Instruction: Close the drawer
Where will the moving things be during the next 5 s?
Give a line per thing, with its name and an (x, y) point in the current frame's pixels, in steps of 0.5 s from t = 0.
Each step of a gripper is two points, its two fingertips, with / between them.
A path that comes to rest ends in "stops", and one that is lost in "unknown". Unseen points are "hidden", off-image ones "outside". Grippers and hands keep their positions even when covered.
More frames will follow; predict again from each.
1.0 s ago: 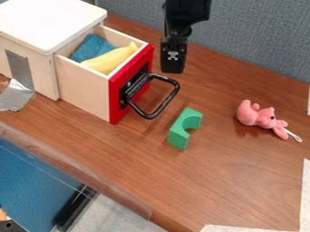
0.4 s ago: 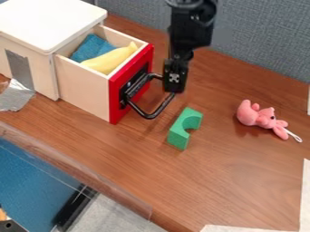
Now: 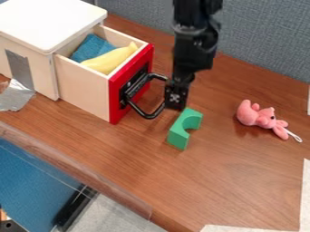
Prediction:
red-fronted wooden drawer: (103, 70) (103, 70) (103, 70) (103, 70) (93, 66) (80, 60) (66, 54) (53, 48) (49, 46) stops
black robot gripper: (174, 108)/(177, 88) (171, 122)/(175, 101) (172, 131)/(176, 109) (169, 134)/(175, 113) (158, 132)/(163, 111) (144, 129)/(149, 107) (129, 124)/(134, 103) (110, 118)/(115, 96) (107, 114)/(111, 92) (103, 112)/(105, 89) (101, 116)/(93, 90)

